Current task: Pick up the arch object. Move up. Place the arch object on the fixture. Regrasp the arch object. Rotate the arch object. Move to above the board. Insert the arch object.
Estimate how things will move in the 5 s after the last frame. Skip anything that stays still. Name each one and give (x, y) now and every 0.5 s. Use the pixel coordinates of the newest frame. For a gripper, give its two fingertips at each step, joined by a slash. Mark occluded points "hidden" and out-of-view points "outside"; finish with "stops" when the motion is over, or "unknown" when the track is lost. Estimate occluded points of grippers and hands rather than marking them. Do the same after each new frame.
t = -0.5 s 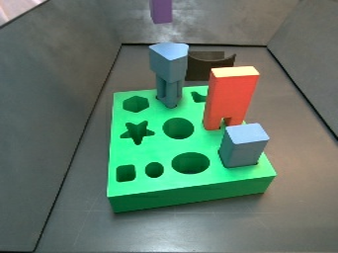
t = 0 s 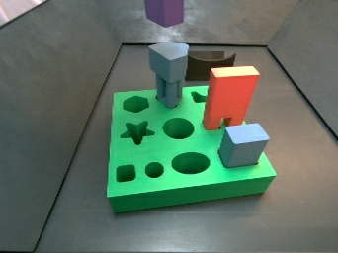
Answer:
purple arch block: (165, 12) (162, 12) (159, 12) (164, 12) (182, 10) (198, 12) (214, 23) (221, 29) (227, 36) (231, 43) (233, 49)
gripper: outside outside outside outside outside outside outside outside (251, 9)/(226, 9) (251, 36)/(230, 36) (250, 41)/(230, 41)

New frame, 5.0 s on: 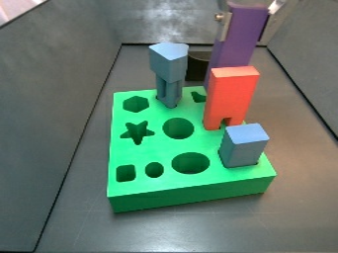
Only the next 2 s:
purple arch block: (233, 49) (227, 59) (221, 70) (220, 72) (219, 73)
blue rectangular block: (243, 145) (245, 146) (246, 146) (249, 146) (251, 145)
gripper: (250, 41)/(230, 41) (236, 51)/(216, 51) (234, 68)/(215, 69) (233, 69)/(215, 69) (231, 75)/(212, 75)

